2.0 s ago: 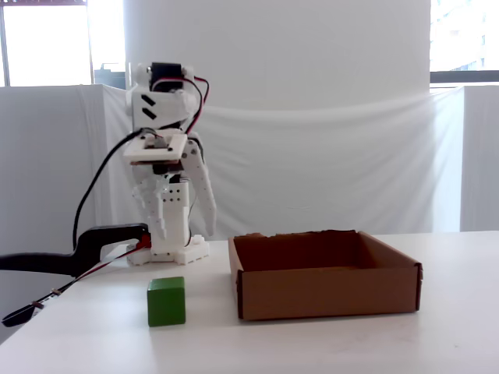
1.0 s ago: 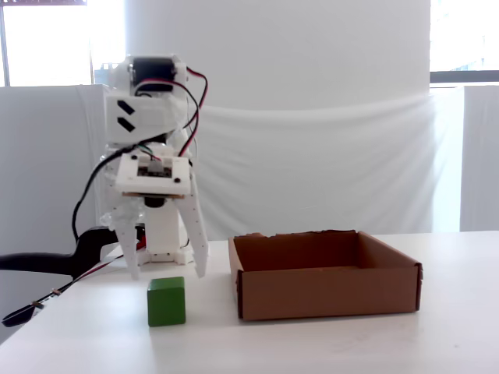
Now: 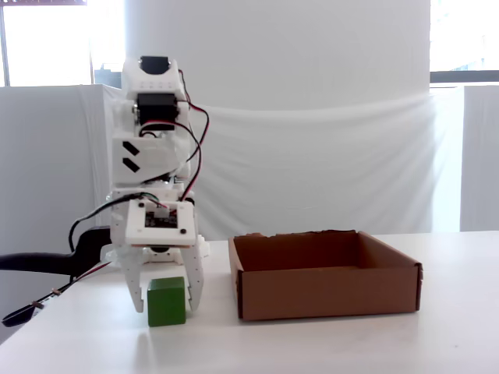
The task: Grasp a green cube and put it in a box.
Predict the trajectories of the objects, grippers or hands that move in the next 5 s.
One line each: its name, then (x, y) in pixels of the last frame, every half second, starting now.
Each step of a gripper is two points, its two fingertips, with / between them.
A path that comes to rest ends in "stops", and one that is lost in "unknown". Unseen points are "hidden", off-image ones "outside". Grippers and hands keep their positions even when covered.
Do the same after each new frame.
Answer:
green cube: (167, 301) (170, 294) (174, 287) (216, 236) (273, 219) (284, 255) (285, 273) stops
white robot gripper: (140, 311)/(193, 309) (146, 305)/(195, 303) (151, 299)/(197, 297) (195, 248)/(238, 244) (253, 231)/(291, 223) (267, 265)/(301, 255) (267, 277)/(304, 265) (247, 241)/(292, 233) (185, 205)/(236, 201) (165, 231)/(209, 229) (145, 257)/(182, 256)

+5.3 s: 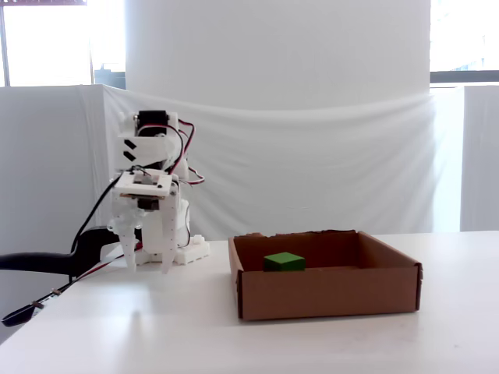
white robot gripper: (133, 273)/(165, 273) (142, 270)/(174, 260) (150, 267)/(182, 250) (150, 267)/(182, 250) (151, 267)/(182, 250) (157, 267)/(187, 252) (172, 267)/(196, 260) (155, 271)/(177, 268) (155, 271)/(175, 270) (130, 271)/(154, 270) (114, 272)/(140, 271)

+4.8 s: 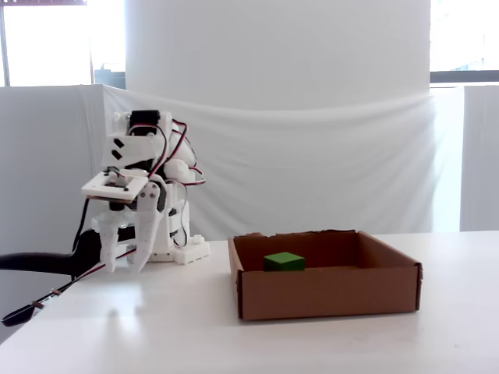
white robot gripper: (111, 271)/(137, 271) (118, 272)/(143, 272) (124, 273)/(148, 272) (128, 273)/(155, 273) (131, 272)/(161, 271) (134, 270)/(168, 269) stops

